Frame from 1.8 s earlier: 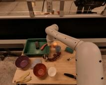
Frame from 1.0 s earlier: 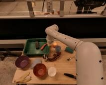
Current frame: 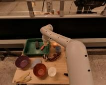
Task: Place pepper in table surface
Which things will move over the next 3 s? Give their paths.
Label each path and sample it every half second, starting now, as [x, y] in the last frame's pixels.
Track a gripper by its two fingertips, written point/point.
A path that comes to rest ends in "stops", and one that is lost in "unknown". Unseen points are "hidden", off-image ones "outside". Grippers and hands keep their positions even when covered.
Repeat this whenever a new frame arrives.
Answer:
robot's right gripper: [47, 47]/[42, 40] [46, 48]/[42, 40] [45, 48]/[41, 41] [45, 49]/[40, 42] [45, 48]/[41, 42] stops

